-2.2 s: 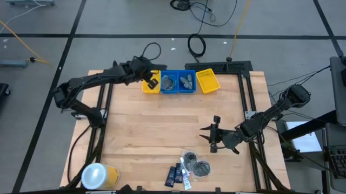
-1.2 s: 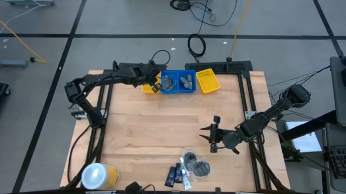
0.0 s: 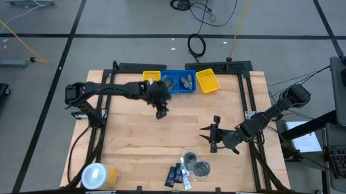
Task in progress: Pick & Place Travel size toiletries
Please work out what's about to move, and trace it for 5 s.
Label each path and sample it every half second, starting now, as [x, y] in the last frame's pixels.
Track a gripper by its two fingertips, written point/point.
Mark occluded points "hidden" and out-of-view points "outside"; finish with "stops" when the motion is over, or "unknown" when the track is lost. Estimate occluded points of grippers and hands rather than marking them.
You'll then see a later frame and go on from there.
wrapped steel scrubber: [201, 169] [201, 169] [201, 169] [201, 169] [201, 169] [202, 168] [203, 168] [203, 163] [200, 153] [198, 136] [198, 120]
robot's left gripper: [167, 106]/[168, 111] [174, 130]/[173, 137] [174, 133]/[173, 140] [174, 132]/[173, 139] [174, 131]/[174, 138] [174, 131]/[174, 138] [175, 130]/[174, 137] [175, 130]/[174, 137] [175, 130]/[174, 137] [179, 130]/[179, 137] [185, 119]/[186, 126]
robot's right gripper: [199, 134]/[200, 129] [199, 137]/[200, 133] [206, 158]/[204, 154] [205, 171]/[203, 166] [201, 171]/[200, 166] [202, 166]/[201, 161] [204, 162]/[204, 162] [203, 159]/[203, 159] [200, 150]/[200, 150] [201, 131]/[201, 131] [203, 112]/[203, 112]

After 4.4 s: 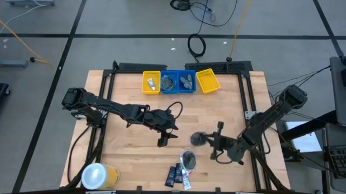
wrapped steel scrubber: [198, 139] [198, 123] [198, 109] [198, 108] [198, 108] [198, 110] [197, 110] [193, 105] [182, 96] [171, 87] [167, 83]
robot's left gripper: [178, 130]/[178, 137] [185, 122]/[185, 129] [186, 110]/[188, 116] [188, 106]/[191, 112] [194, 109]/[196, 115] [195, 111]/[195, 111] [193, 113]/[193, 113] [187, 104]/[187, 104] [169, 85]/[169, 85] [163, 79]/[164, 79] [162, 78]/[163, 78]
robot's right gripper: [200, 136]/[200, 136] [202, 116]/[202, 116] [202, 107]/[202, 107] [202, 106]/[202, 106] [201, 107]/[201, 107] [200, 108]/[200, 108] [198, 110]/[200, 108] [201, 110]/[206, 105] [202, 113]/[206, 108] stops

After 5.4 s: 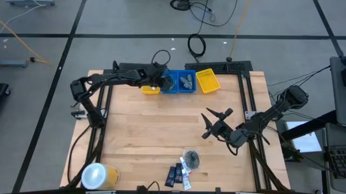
wrapped steel scrubber: [191, 160] [191, 160] [191, 160] [191, 160] [191, 160] [191, 160] [191, 159] [192, 155] [192, 150] [193, 146] [193, 141]
robot's left gripper: [164, 82]/[165, 82] [164, 83]/[167, 84] [166, 81]/[170, 84] [165, 80]/[169, 84] [174, 102]/[176, 109] [175, 104]/[178, 111] stops
robot's right gripper: [202, 113]/[206, 108] [202, 113]/[206, 108] [201, 113]/[206, 109] [196, 124]/[199, 118] [198, 154]/[197, 148] [197, 169]/[195, 162] [193, 171]/[192, 165] [193, 165]/[192, 159] [194, 157]/[194, 153] [195, 155]/[195, 155] [195, 150]/[195, 150]

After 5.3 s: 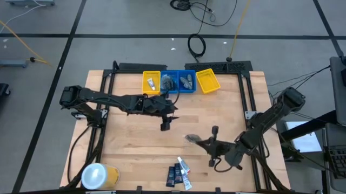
wrapped steel scrubber: [193, 138] [190, 127] [184, 124] [182, 120] [181, 121] [182, 116] [176, 98] [175, 82] [170, 81] stops
robot's left gripper: [178, 110]/[179, 118] [182, 119]/[180, 127] [183, 118]/[181, 127] [183, 119]/[182, 125] [183, 121]/[182, 122] [180, 116]/[180, 116] [174, 99]/[174, 99] [171, 87]/[171, 87] [167, 82]/[167, 82] stops
robot's right gripper: [196, 143]/[196, 143] [193, 129]/[193, 129] [189, 126]/[189, 126] [188, 121]/[188, 121] [187, 123]/[187, 122] [187, 126]/[188, 120] [188, 133]/[189, 126] [190, 137]/[191, 129] [191, 140]/[192, 132] stops

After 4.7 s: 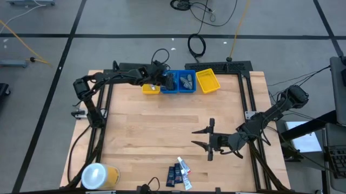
robot's left gripper: [167, 81]/[168, 81] [165, 80]/[169, 81] [168, 77]/[172, 79] [172, 89]/[174, 93] [174, 119]/[175, 125] [172, 132]/[172, 138] stops
robot's right gripper: [191, 141]/[192, 133] [191, 141]/[192, 133] [191, 141]/[192, 133] [193, 148]/[192, 140] [189, 155]/[188, 148] [183, 157]/[183, 151] [181, 164]/[181, 157] [179, 162]/[179, 156] [180, 161]/[180, 155] [179, 161]/[180, 156] [186, 156]/[186, 154]

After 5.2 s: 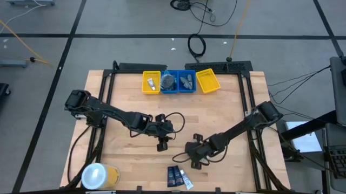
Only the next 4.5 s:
robot's left gripper: [171, 132]/[172, 138] [172, 132]/[172, 138] [172, 132]/[172, 138] [172, 132]/[172, 138] [174, 129]/[175, 135] [185, 123]/[186, 130] [188, 123]/[189, 130] [190, 117]/[191, 123] [190, 113]/[192, 119] [191, 116]/[191, 117]
robot's right gripper: [189, 155]/[189, 152] [192, 156]/[193, 152] [194, 155]/[194, 152] [194, 152]/[194, 150] [190, 132]/[191, 130] [185, 126]/[186, 124] [185, 118]/[186, 116] [184, 114]/[185, 112] stops

